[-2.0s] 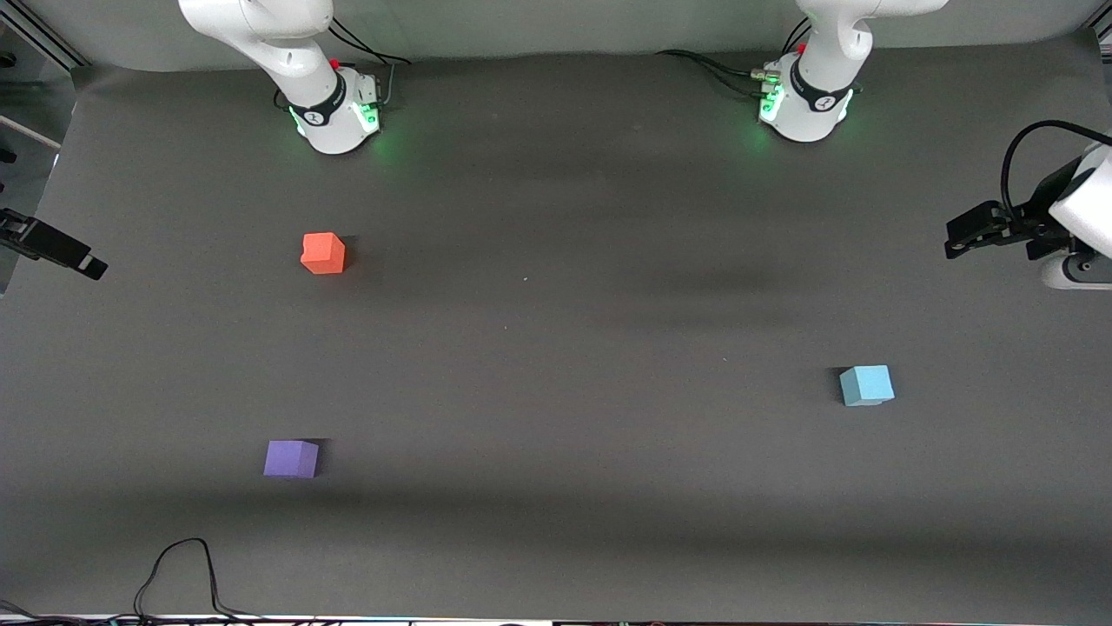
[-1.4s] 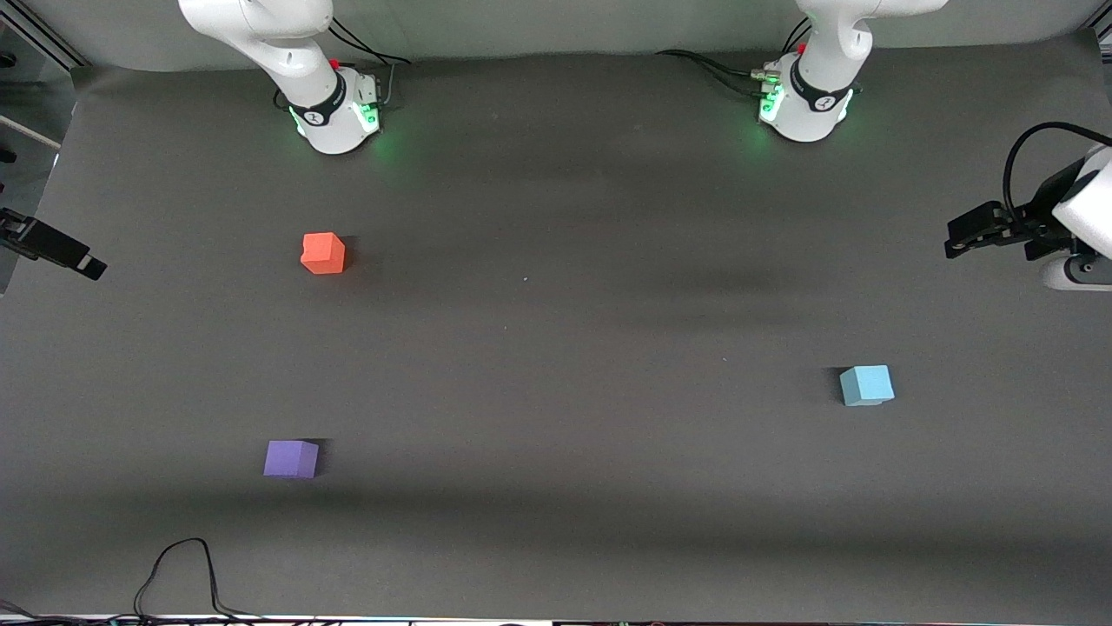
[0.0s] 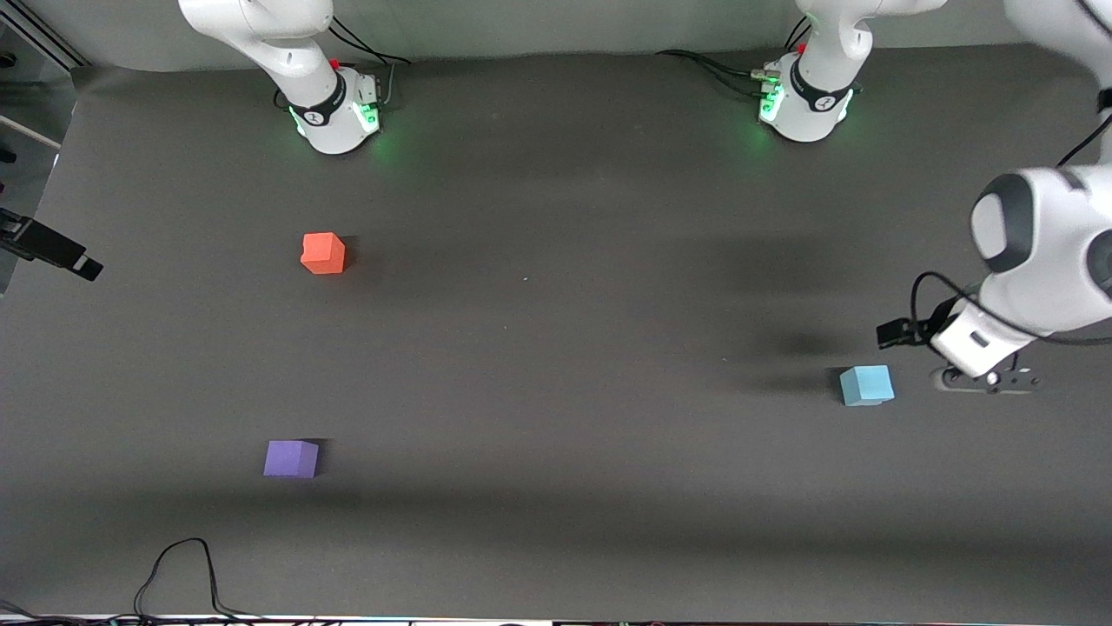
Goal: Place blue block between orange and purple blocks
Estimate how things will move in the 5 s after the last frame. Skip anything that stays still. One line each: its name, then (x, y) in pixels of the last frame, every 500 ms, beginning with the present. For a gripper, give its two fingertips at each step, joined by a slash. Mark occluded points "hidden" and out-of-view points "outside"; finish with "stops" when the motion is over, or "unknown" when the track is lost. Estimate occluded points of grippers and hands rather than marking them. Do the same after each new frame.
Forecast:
light blue block: (867, 386) (867, 386) (867, 388) (862, 383) (838, 353) (764, 332) (664, 317) (564, 302) (537, 297) stops
robot's left gripper: (883, 344)/(939, 345) (846, 380)/(895, 381) (843, 385)/(885, 386) (853, 391)/(882, 392) (870, 358)/(904, 358) (656, 303)/(689, 299) (539, 293)/(567, 291) (524, 296)/(550, 295) (517, 298)/(553, 297) (543, 318)/(594, 314) (745, 336)/(802, 329)
robot's right gripper: (40, 255)/(97, 274) (44, 257)/(100, 276) (32, 256)/(89, 274) (44, 266)/(101, 284) (54, 270)/(110, 289) (56, 272)/(112, 291) (54, 272)/(111, 290) (57, 272)/(112, 291) (70, 272)/(125, 293) (67, 276)/(122, 297) (104, 297)/(159, 316)

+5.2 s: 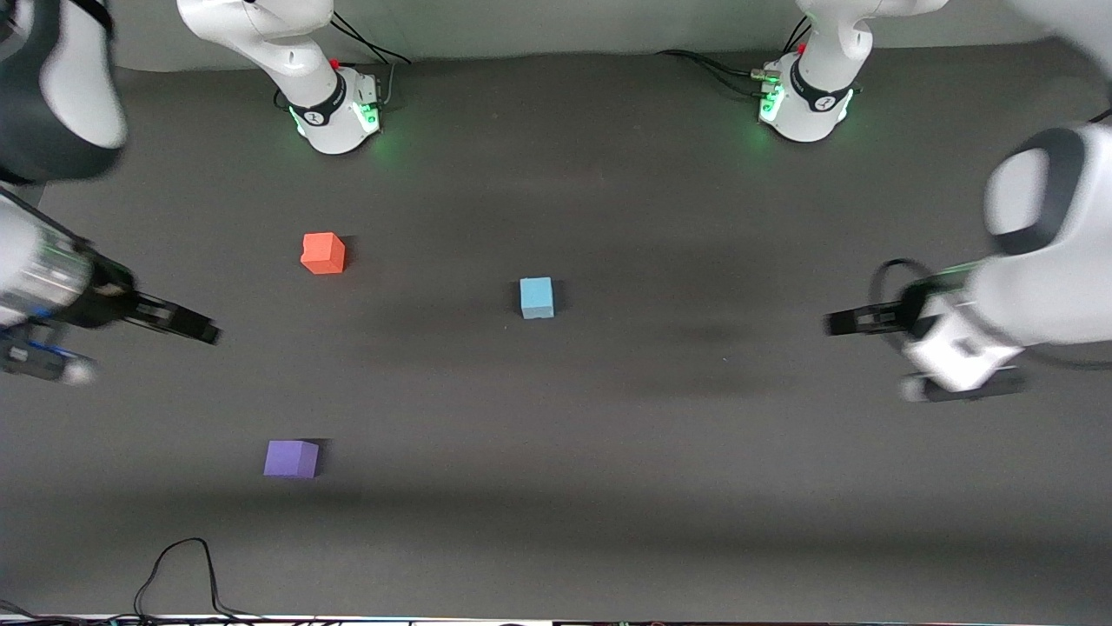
light blue block: (537, 297) (537, 297) (537, 297) (537, 297) (538, 299) (531, 303) (477, 316) (396, 326) (323, 336) stops
robot's left gripper: (835, 325)/(894, 319) (957, 277)/(1028, 273) (956, 252)/(1030, 249) (945, 247)/(1021, 248) stops
robot's right gripper: (161, 322)/(216, 337) (315, 329)/(372, 342) (425, 345)/(477, 351) (495, 324)/(542, 324) (509, 313)/(553, 313) (527, 299)/(554, 300) (444, 314)/(472, 316) (296, 334)/(323, 335) (310, 339)/(334, 336) (298, 346)/(331, 341) (259, 359)/(302, 354)

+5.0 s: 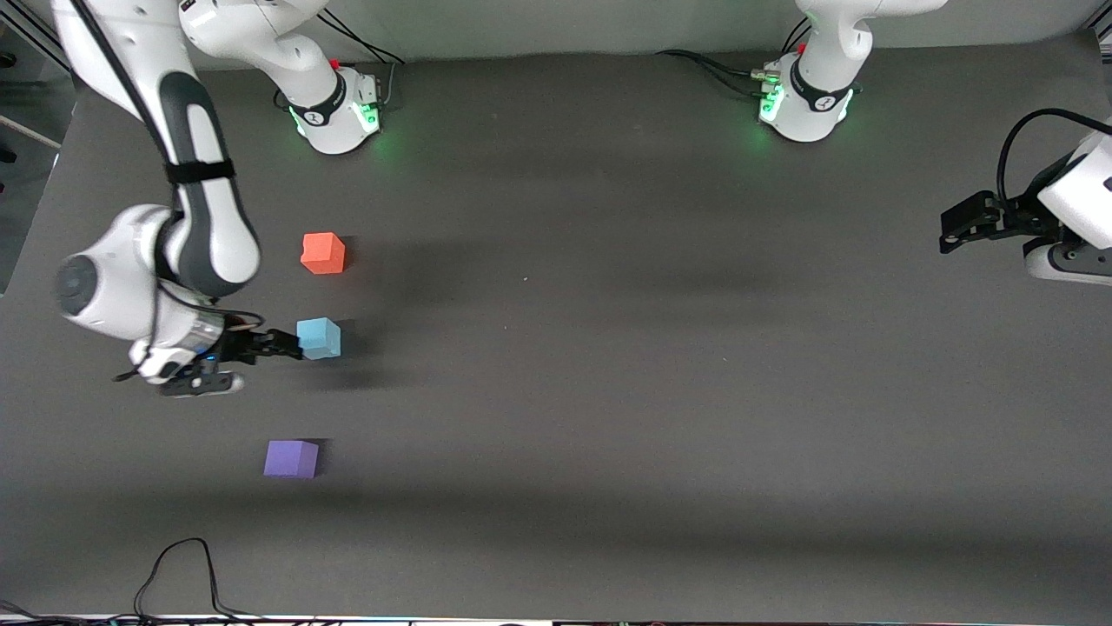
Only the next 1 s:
robot's right gripper: (254, 358)/(298, 354) (164, 303)/(217, 300) (109, 247)/(172, 240)

